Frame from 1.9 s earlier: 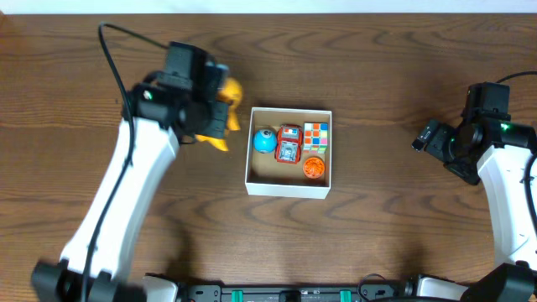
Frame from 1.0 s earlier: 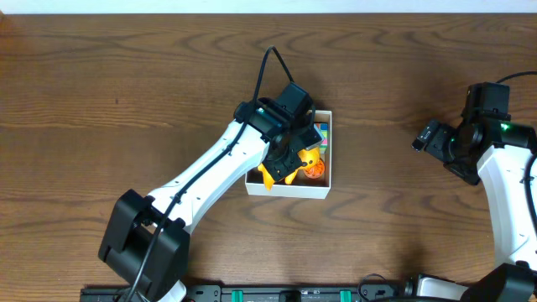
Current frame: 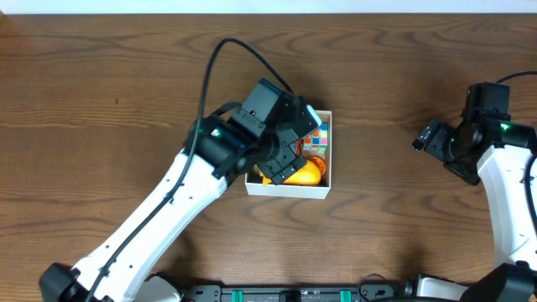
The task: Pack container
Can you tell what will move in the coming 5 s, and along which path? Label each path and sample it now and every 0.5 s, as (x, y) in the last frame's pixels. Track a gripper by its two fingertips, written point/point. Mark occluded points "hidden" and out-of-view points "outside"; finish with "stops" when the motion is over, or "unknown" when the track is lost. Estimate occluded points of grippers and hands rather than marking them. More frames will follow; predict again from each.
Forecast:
robot's left gripper: (275, 128)/(297, 163) (282, 148)/(292, 162) (281, 164)/(285, 169) (279, 167)/(283, 172) (277, 171)/(281, 176) (270, 168)/(282, 182) (260, 140)/(287, 172) (222, 120)/(258, 144) (168, 110)/(211, 113) (127, 108)/(172, 101) (108, 156)/(159, 144)
robot's right gripper: (421, 143)/(457, 167) (422, 143)/(457, 167) (422, 143)/(457, 167) (422, 143)/(457, 167) (422, 143)/(457, 167) (421, 144)/(457, 167) (422, 145)/(456, 166) (417, 143)/(452, 162) (364, 101)/(405, 100) (389, 104)/(432, 106) (420, 130)/(471, 136)

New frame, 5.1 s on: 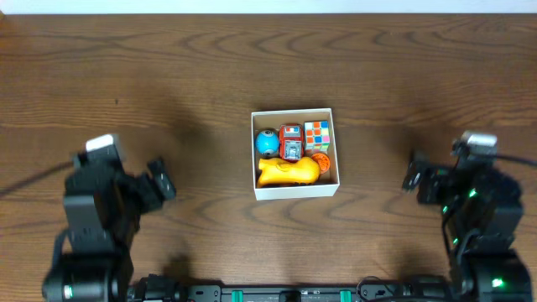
robot's left gripper: (111, 174)/(160, 160) (118, 195)/(164, 179) (119, 196)/(164, 179) (119, 196)/(164, 179) (119, 196)/(164, 179) (119, 196)/(164, 179) (119, 196)/(164, 179) (119, 196)/(164, 179) (114, 203)/(162, 192) (124, 170)/(173, 167) (135, 171)/(181, 170)
robot's right gripper: (413, 150)/(462, 156) (406, 169)/(451, 178) (406, 169)/(451, 178) (408, 174)/(453, 184) (408, 173)/(455, 178) (395, 168)/(440, 168) stops

